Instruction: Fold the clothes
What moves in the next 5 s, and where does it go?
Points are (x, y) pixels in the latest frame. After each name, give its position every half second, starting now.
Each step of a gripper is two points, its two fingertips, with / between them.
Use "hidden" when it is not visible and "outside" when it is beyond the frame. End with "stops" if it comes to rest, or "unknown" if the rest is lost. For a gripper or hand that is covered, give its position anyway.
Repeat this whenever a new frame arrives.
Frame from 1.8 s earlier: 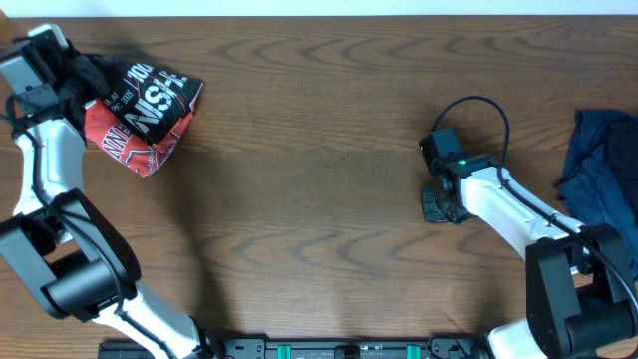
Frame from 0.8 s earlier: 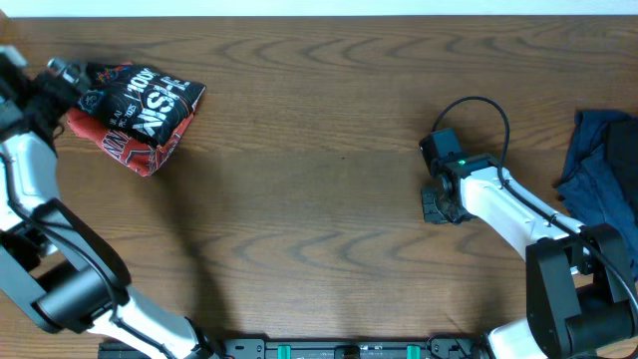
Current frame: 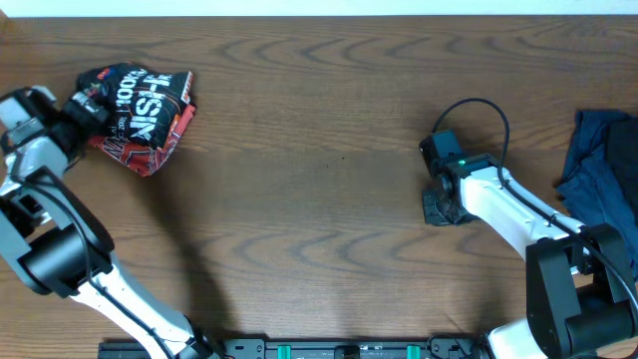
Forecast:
robot's left gripper: (66, 130)/(92, 100) (32, 81)/(62, 55) (197, 81)/(238, 72) (212, 161)/(258, 162) (202, 165)/(252, 164) (175, 175)/(234, 178) (174, 201)/(232, 204) (180, 231)/(235, 233) stops
robot's right gripper: (445, 216)/(454, 215) (425, 212)/(462, 210) (391, 153)/(435, 153) (445, 146)/(491, 156) (469, 159)/(520, 170) (462, 205)/(515, 209) (460, 238)/(511, 243) (460, 243)/(511, 248) stops

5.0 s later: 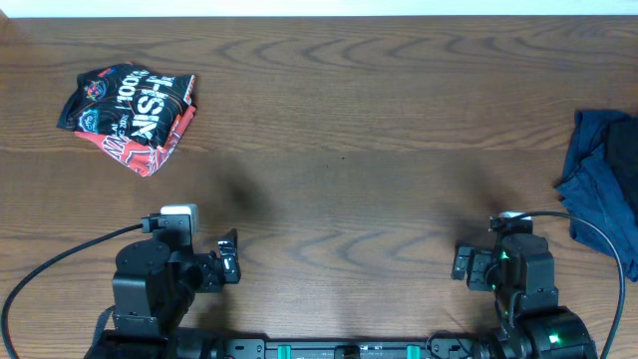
robot's left gripper: (180, 233)/(235, 235) (180, 233)/(235, 235) (180, 233)/(235, 235) (180, 233)/(235, 235) (180, 233)/(235, 235) (180, 233)/(235, 235) (180, 233)/(235, 235) (175, 231)/(230, 232) (173, 202)/(228, 204) stops
robot's right gripper: (460, 243)/(511, 248) (464, 249)/(515, 255) (467, 215)/(525, 210) (461, 204)/(517, 197) stops

